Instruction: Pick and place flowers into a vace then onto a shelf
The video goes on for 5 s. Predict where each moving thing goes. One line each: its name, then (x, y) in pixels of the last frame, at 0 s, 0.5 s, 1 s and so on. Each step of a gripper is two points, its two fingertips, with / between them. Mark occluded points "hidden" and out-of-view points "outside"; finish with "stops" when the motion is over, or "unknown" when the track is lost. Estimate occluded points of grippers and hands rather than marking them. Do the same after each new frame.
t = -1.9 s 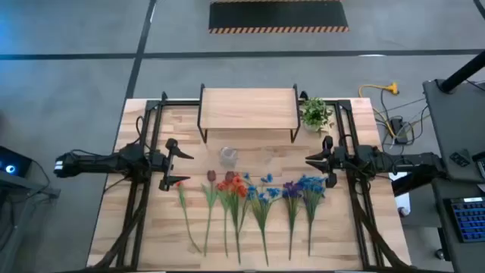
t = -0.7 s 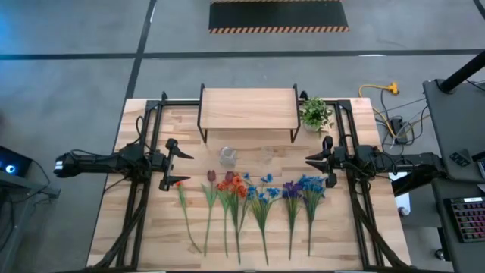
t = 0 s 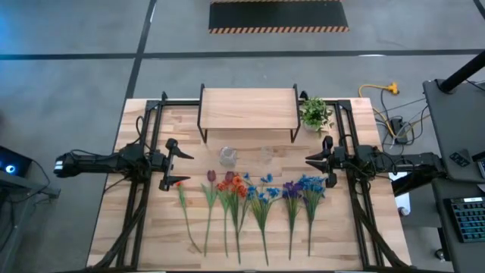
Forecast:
robot's left gripper: (195, 161)/(192, 178) (195, 161)/(192, 178) (195, 160)/(191, 177) (166, 141)/(157, 160) (167, 150)/(157, 170) (179, 150)/(170, 169) (184, 152)/(172, 168) (200, 154)/(192, 164) (206, 155)/(198, 164) (214, 179)/(210, 185) (197, 191)/(199, 197)
robot's right gripper: (305, 161)/(305, 159) (305, 161)/(305, 159) (318, 149)/(317, 147) (334, 139)/(332, 137) (334, 140)/(333, 138) (318, 137)/(318, 134) (310, 137)/(310, 134) (302, 134)/(302, 131) (298, 139)/(297, 136) (301, 142)/(300, 139) (303, 149)/(303, 146)

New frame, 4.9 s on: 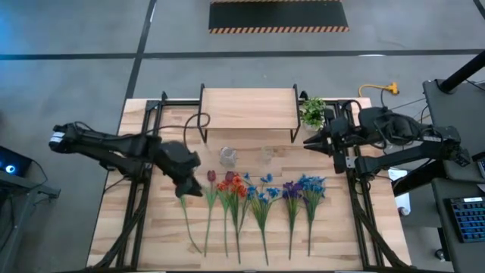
orange tulip: (185, 211) (185, 211) (185, 211) (185, 211) (185, 211) (186, 211) (186, 211) (182, 211) (184, 204) (198, 185) (215, 164)
robot's left gripper: (201, 190)/(202, 196) (186, 193)/(194, 196) (177, 194)/(186, 197) (176, 193)/(185, 196) (180, 196)/(188, 199) (179, 196)/(187, 198) (181, 196)/(184, 197) (183, 196)/(184, 196) (189, 187)/(189, 187) (202, 173)/(202, 173) (222, 158)/(222, 158)

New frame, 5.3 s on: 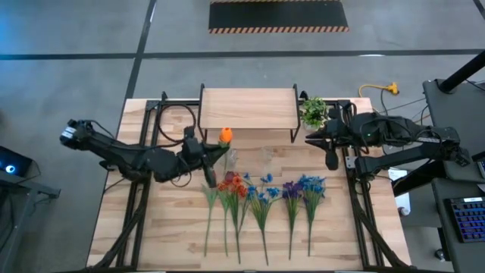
orange tulip: (225, 151) (241, 142) (257, 133) (267, 129) (266, 136) (266, 143) (268, 143) (271, 141) (276, 138) (281, 136) (281, 136)
robot's left gripper: (229, 144)/(230, 144) (249, 131)/(250, 132) (265, 119)/(265, 119) (270, 124)/(270, 124) (269, 125)/(270, 127) (269, 131)/(271, 137) (266, 133)/(268, 142) (255, 129)/(259, 139) (222, 151)/(226, 159) (208, 166)/(215, 172) (204, 177)/(211, 182)
robot's right gripper: (306, 142)/(306, 139) (308, 144)/(308, 141) (309, 149)/(310, 147) stops

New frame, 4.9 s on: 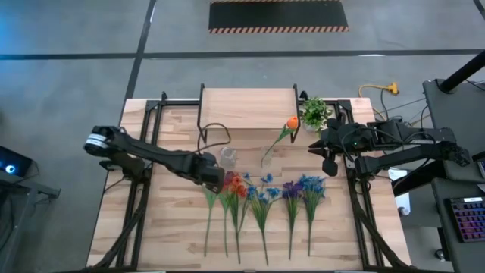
dark purple tulip: (210, 208) (210, 208) (209, 208) (209, 208) (205, 206) (196, 203) (209, 184) (222, 165) (237, 145) (253, 128) (263, 126)
robot's left gripper: (204, 176)/(212, 181) (203, 178)/(211, 183) (205, 180)/(213, 185) (203, 183)/(210, 187) (203, 184)/(209, 188) (205, 186)/(206, 186) (208, 183)/(209, 183) (225, 163)/(225, 163) (240, 139)/(240, 139) (254, 118)/(254, 118) (268, 121)/(268, 121)

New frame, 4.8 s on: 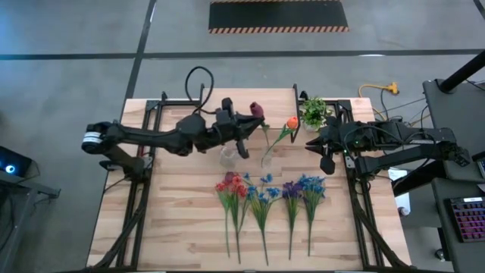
dark purple tulip: (261, 122) (265, 132) (265, 135) (268, 136) (271, 136) (275, 136) stops
robot's left gripper: (264, 117)/(264, 117) (269, 125)/(270, 125) (268, 126)/(270, 131) (267, 129)/(270, 136) (263, 137)/(264, 145) (230, 165)/(232, 172) (222, 191)/(226, 198) (222, 210)/(228, 215) stops

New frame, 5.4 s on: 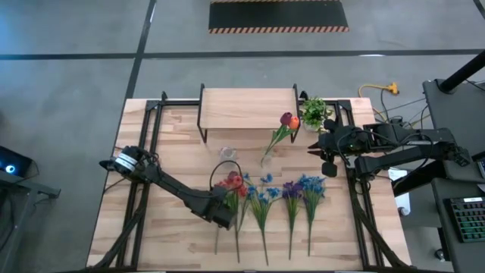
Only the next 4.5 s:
mauve tulip: (223, 208) (220, 207) (217, 205) (206, 205) (190, 205) (187, 206) (189, 209) stops
robot's left gripper: (214, 206)/(221, 209) (215, 203)/(221, 207) (216, 202)/(216, 203) (203, 201)/(203, 201) (176, 206)/(176, 206) (186, 209)/(187, 209) (187, 211)/(190, 211) (185, 203)/(193, 205) (186, 201)/(194, 203) (190, 201)/(192, 201)

